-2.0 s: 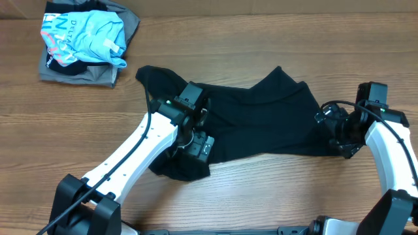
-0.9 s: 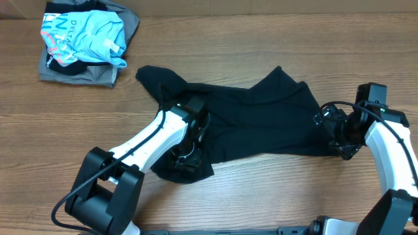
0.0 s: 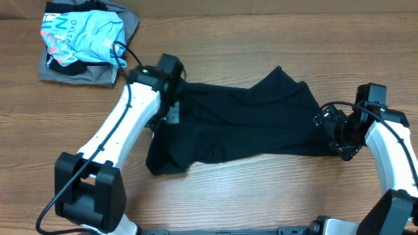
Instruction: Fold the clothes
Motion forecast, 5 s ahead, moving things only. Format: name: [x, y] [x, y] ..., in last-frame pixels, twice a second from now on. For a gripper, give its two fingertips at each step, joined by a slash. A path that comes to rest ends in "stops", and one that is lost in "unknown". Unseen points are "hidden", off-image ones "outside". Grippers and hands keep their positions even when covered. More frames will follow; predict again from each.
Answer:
black T-shirt: [232, 122] [232, 122] [232, 122] [231, 123] [228, 126] [225, 129] [217, 134] [217, 134] [217, 134] [211, 136] [204, 139]
robot's left gripper: [160, 124]/[160, 124] [131, 120]/[165, 120] [181, 140]/[182, 140] [176, 158]/[177, 158] [160, 164]/[161, 163] [145, 173]/[145, 173] [130, 182]/[131, 182] [143, 171]/[143, 171] [158, 167]/[158, 167] [153, 167]/[157, 165] [137, 168]/[140, 166]
robot's right gripper: [314, 124]/[334, 148] [313, 126]/[334, 151] [319, 146]/[320, 146] [319, 141]/[319, 141] [315, 146]/[315, 147] [323, 149]/[323, 149] [327, 148]/[327, 148] [307, 139]/[307, 139] [304, 148]/[304, 149] [311, 159]/[311, 159] [321, 169]/[321, 169]

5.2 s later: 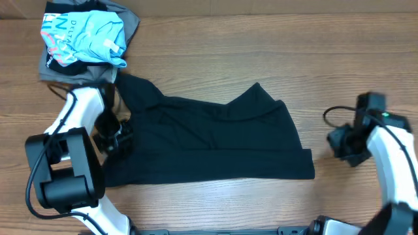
robot's left gripper: [126, 158]/[129, 157] [125, 114]/[152, 99] [137, 117]/[160, 98] [144, 109]/[159, 93] [149, 103]/[154, 99] [150, 96]/[150, 96] [149, 98]/[149, 98] [149, 101]/[149, 101] stops
robot's right gripper: [334, 155]/[334, 155] [307, 91]/[327, 110] [284, 103]/[306, 120] [284, 102]/[306, 119] [286, 99]/[309, 117] [286, 95]/[308, 112] [264, 85]/[286, 96] [243, 82]/[266, 89] [244, 85]/[266, 92] [247, 84]/[267, 90] [256, 88]/[270, 91]

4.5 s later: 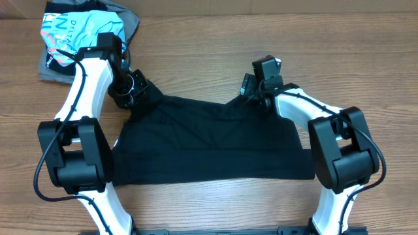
black T-shirt: [202, 140] [203, 139] [204, 138] [206, 137] [208, 135] [208, 136] [206, 145] [203, 152] stops
robot's left gripper: [148, 101]/[148, 101] [148, 101]/[149, 101] [148, 101]/[148, 101] [140, 85]/[140, 85] [141, 92]/[141, 92] [135, 104]/[135, 104] [136, 126]/[136, 126] [136, 162]/[136, 162] [137, 176]/[139, 175] [136, 177]/[145, 174] [128, 131]/[160, 122]
robot's right gripper: [247, 84]/[267, 90] [256, 88]/[270, 91] [265, 91]/[265, 91] [281, 74]/[281, 74] [299, 73]/[299, 73] [304, 88]/[304, 88] [302, 108]/[302, 108] [302, 132]/[302, 132] [300, 149]/[301, 149] [286, 143]/[317, 158] [284, 137]/[313, 153]

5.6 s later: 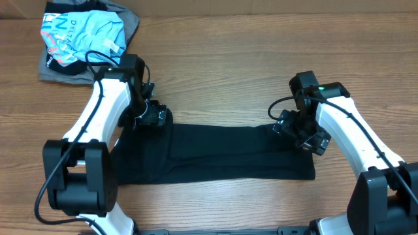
black T-shirt: [203, 151] [203, 151] [203, 151] [202, 152] [202, 153] [201, 155] [201, 155] [202, 155] [203, 155] [208, 154] [214, 144]
robot's left gripper: [138, 126]/[163, 126] [148, 128]/[152, 128] [142, 139]/[142, 139] [122, 154]/[122, 154] [119, 168]/[119, 168] [98, 184]/[115, 177] [95, 168]/[121, 157] [152, 160]/[152, 160] [150, 176]/[150, 176] [144, 173]/[154, 169] [147, 154]/[160, 148]
robot's right gripper: [282, 135]/[311, 150] [281, 134]/[310, 149] [281, 133]/[310, 148] [281, 134]/[309, 148] [280, 135]/[308, 150] [280, 136]/[309, 151] [273, 133]/[281, 137] [274, 140]/[274, 140] [278, 149]/[278, 149] [290, 147]/[290, 147] [304, 142]/[304, 142]

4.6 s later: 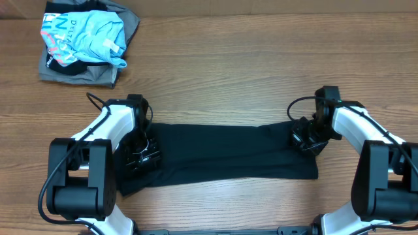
black T-shirt: [209, 153] [215, 142] [208, 141] [201, 139] [199, 139] [201, 139] [215, 138] [228, 137] [217, 137] [214, 137] [213, 137]
robot's left gripper: [143, 172]/[156, 166] [147, 149]/[161, 142] [110, 135]/[129, 123] [105, 131]/[133, 113] stops
robot's right gripper: [293, 146]/[293, 146] [307, 141]/[307, 141] [325, 131]/[327, 134] [308, 130]/[331, 152] [289, 149]/[309, 169] [286, 154]/[288, 156] [314, 149]/[315, 149] [314, 133]/[315, 133] [276, 133]/[277, 134] [249, 140]/[264, 144] [249, 128]/[270, 134]

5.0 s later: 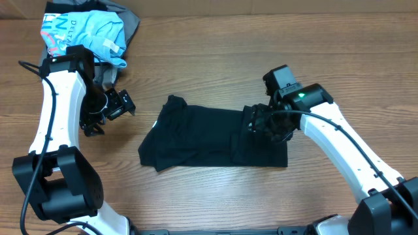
black T-shirt: [213, 137] [213, 137] [213, 137] [213, 137] [213, 137] [212, 137] [215, 137] [227, 135] [243, 132] [256, 131] [256, 131]
robot's left gripper: [106, 133]/[134, 115] [106, 133]/[134, 115] [106, 133]/[134, 115] [106, 133]/[134, 115] [110, 142]/[138, 125] [112, 147]/[140, 130] [113, 147]/[140, 130] [113, 148]/[140, 130] [129, 136]/[156, 121] [169, 124]/[196, 119] [180, 107]/[206, 105]
robot's right gripper: [249, 128]/[270, 134] [252, 119]/[252, 119] [244, 120]/[244, 120] [245, 95]/[264, 100] [279, 111]/[310, 122] [263, 141]/[290, 150] [268, 149]/[269, 150] [295, 155]/[296, 156] [314, 144]/[315, 145] [305, 137]/[327, 154] [312, 134]/[339, 156]

